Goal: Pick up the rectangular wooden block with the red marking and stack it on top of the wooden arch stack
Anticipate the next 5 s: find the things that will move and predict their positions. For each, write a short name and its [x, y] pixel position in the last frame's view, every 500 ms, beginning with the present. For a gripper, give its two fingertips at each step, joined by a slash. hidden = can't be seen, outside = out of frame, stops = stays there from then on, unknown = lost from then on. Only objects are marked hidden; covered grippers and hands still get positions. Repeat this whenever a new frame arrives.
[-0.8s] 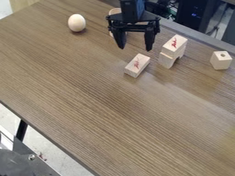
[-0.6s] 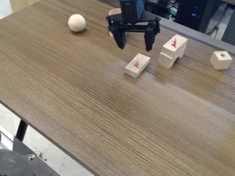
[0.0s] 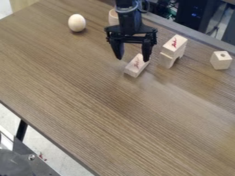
rectangular wooden block with red marking: [137, 65] [138, 65] [139, 66] [139, 61] [144, 49] [167, 42] [181, 40] [182, 40] [183, 38] [181, 38] [177, 38]
black robot gripper: [120, 60]/[146, 62] [125, 67]/[149, 71] [131, 65]/[149, 69] [132, 59]/[149, 63] [135, 47]/[155, 50] [159, 41]/[179, 44] [174, 39]/[193, 42] [175, 38]/[193, 42] [177, 36]/[195, 40] [175, 36]/[192, 40] [170, 37]/[188, 41]

